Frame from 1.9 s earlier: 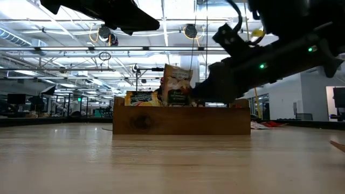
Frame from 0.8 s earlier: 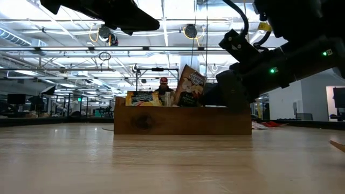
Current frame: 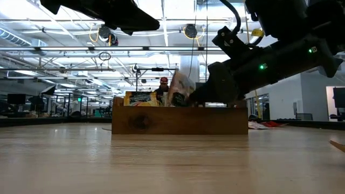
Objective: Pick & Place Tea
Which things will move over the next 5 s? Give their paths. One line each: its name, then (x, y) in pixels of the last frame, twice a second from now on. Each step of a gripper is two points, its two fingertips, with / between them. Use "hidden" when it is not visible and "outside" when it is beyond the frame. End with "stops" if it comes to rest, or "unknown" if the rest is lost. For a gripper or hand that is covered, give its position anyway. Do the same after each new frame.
brown tea packet: (180, 92) (175, 102) stops
brown tea packet: (341, 147) (341, 147) (341, 147) (341, 147) (341, 147) (341, 147) hidden hidden hidden hidden (312, 149)
robot's right gripper: (188, 102)/(190, 101) (185, 93)/(189, 92) (200, 23)/(198, 25) outside outside outside outside outside outside/(319, 85) outside (340, 136)/(279, 108)

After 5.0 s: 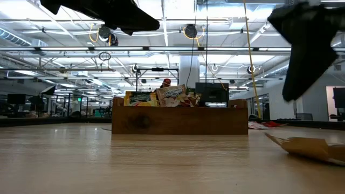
brown tea packet: (312, 149) (313, 149) (298, 147) (254, 107) (218, 78) (192, 67) (166, 55) (169, 56) (167, 57) (164, 58) (174, 73)
robot's left gripper: (161, 25)/(160, 24) (161, 25)/(160, 24) (161, 25)/(160, 24) (161, 25)/(160, 24) (163, 18)/(163, 17) (168, 3)/(168, 1) (166, 28)/(167, 25) (159, 54)/(164, 35) (169, 64)/(173, 46) (173, 50)/(173, 49) (170, 45)/(170, 45)
robot's right gripper: (340, 136)/(279, 108) outside/(312, 142) (343, 176)/(308, 157) (285, 148)/(284, 147) (224, 74)/(224, 74) (193, 71)/(193, 71) (168, 68)/(169, 68) (172, 68)/(172, 68) (168, 67)/(169, 67) (169, 66)/(170, 65) (208, 14)/(210, 13)

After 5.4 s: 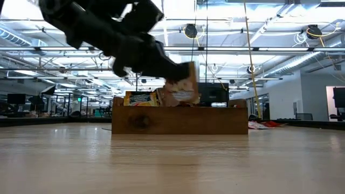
brown tea packet: (182, 85) (184, 92) (186, 100) (186, 105) (184, 101) (181, 96) (179, 93) (180, 93) (180, 94) (180, 101) (182, 106)
robot's left gripper: (186, 73)/(186, 73) (189, 74)/(189, 74) (183, 82)/(183, 82) (191, 104)/(191, 105) (190, 82)/(190, 83) (187, 78)/(189, 83) (186, 72)/(191, 77) (182, 40)/(188, 40) (166, 22)/(173, 21) (161, 26)/(167, 26) (161, 27)/(167, 27)
robot's right gripper: outside (239, 22)/(239, 22) (241, 21)/(242, 20) (241, 21)/(242, 21) (241, 21)/(242, 21) (241, 21)/(242, 21) (241, 21)/(241, 21) (229, 27)/(230, 27) (177, 95)/(177, 95) (176, 114)/(176, 114) (170, 89)/(170, 89)

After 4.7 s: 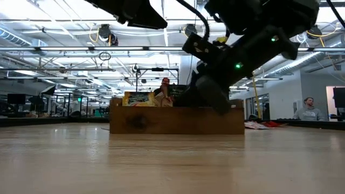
brown tea packet: (168, 105) (172, 103) stops
brown tea packet: hidden hidden hidden hidden hidden hidden (250, 68) (179, 84) (192, 92) (234, 122) (238, 128)
robot's left gripper: (161, 26)/(167, 25) (160, 29)/(166, 30) (160, 34)/(165, 33) (160, 34)/(165, 33) (160, 34)/(165, 32) (159, 35)/(165, 33) (159, 39)/(165, 36) (156, 44)/(163, 41) (156, 46)/(162, 43) (155, 46)/(162, 44) (155, 49)/(161, 47)
robot's right gripper: (176, 114)/(176, 114) (172, 81)/(172, 81) outside outside outside outside (211, 60)/(211, 59) (175, 91)/(175, 91) (171, 90)/(172, 83) (181, 39)/(184, 32) (265, 113)/(245, 103)

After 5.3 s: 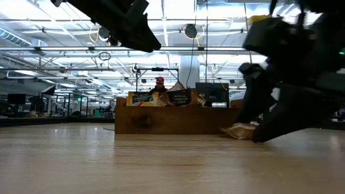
brown tea packet: (241, 131) (211, 110) (182, 89) (179, 88) (176, 87) (174, 86) (174, 86) (174, 86) (172, 85) (166, 80) (177, 78)
robot's right gripper: (254, 151)/(239, 135) (223, 83)/(223, 82) (178, 91)/(178, 90) (175, 102)/(174, 96) (165, 90)/(166, 80) (171, 74)/(172, 64) (190, 56)/(189, 59) (182, 72)/(183, 74) (178, 81)/(177, 84) (175, 83)/(175, 83) (186, 86)/(186, 86)

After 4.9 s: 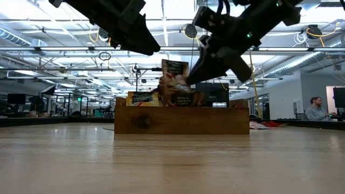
brown tea packet: (176, 78) (179, 78) (171, 80) (172, 80) (169, 86) (168, 86) (169, 81) (156, 91) (146, 99) stops
robot's left gripper: (155, 53)/(161, 50) (155, 53)/(161, 50) (155, 52)/(162, 48) (155, 52)/(162, 48) (155, 52)/(162, 48) (155, 52)/(162, 48) (154, 54)/(161, 50) (154, 54)/(161, 50) (154, 54)/(160, 51) (127, 94)/(134, 88) (135, 96)/(142, 87)
robot's right gripper: (185, 85)/(185, 85) (192, 86)/(192, 86) (194, 84)/(194, 84) (183, 83)/(183, 83) (176, 71)/(176, 71) (162, 88)/(162, 88) (166, 100)/(166, 100) (165, 84)/(165, 84) (160, 89)/(160, 87) (163, 60)/(163, 59) (167, 61)/(166, 59)

